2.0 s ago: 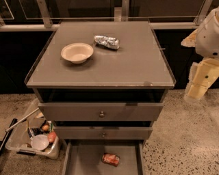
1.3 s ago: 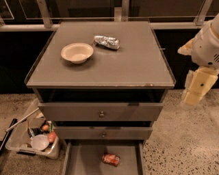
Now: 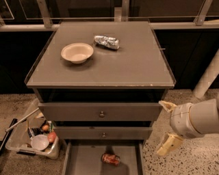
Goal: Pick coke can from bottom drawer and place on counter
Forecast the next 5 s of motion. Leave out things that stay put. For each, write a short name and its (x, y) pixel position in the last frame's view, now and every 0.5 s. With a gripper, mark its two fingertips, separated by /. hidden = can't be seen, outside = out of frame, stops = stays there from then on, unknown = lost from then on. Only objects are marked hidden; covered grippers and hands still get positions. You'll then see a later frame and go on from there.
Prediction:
robot gripper: (159, 102)/(157, 154) (155, 106)/(154, 157) (150, 118)/(145, 165) (146, 127)/(138, 171) (141, 131)/(134, 173) (137, 134)/(130, 174) (133, 136)/(127, 174) (130, 136)/(125, 174) (128, 137)/(125, 173) (128, 139)/(126, 173) (126, 140)/(125, 173)

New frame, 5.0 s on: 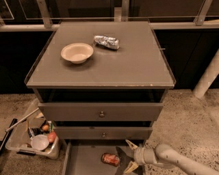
robot gripper: (126, 140)/(125, 173) (123, 142)/(122, 174) (120, 143)/(120, 174) (119, 145)/(118, 174) (118, 146)/(116, 174) (117, 147)/(114, 174) (119, 148)/(114, 174) (117, 150)/(112, 173) (115, 154)/(111, 168) stops

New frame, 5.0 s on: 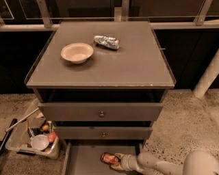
red coke can: (110, 159) (112, 159) (113, 160) (117, 158) (120, 156) (126, 150) (132, 141) (133, 139) (136, 135) (137, 129) (138, 115)
robot gripper: (115, 154)/(111, 166) (116, 154)/(113, 167) (118, 154)/(115, 167) (121, 152)/(119, 166) (124, 149)/(123, 164) (129, 144)/(128, 159) (136, 134)/(135, 150) (136, 132)/(136, 148) (139, 127)/(139, 145) (139, 120)/(140, 138) (140, 105)/(142, 125)

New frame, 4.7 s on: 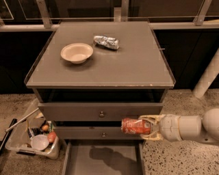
red coke can: (137, 126) (138, 110) (138, 100) (138, 93) (135, 83) (131, 69) (127, 56) (125, 54) (129, 55) (131, 55) (133, 56)
robot gripper: (139, 117)/(140, 136) (140, 100)/(143, 120) (141, 89)/(143, 110) (140, 83)/(142, 104) (138, 72)/(139, 93) (134, 59)/(135, 80) (131, 46)/(131, 67) (130, 45)/(127, 63) (134, 47)/(130, 64) (136, 48)/(132, 64) (139, 49)/(134, 65)

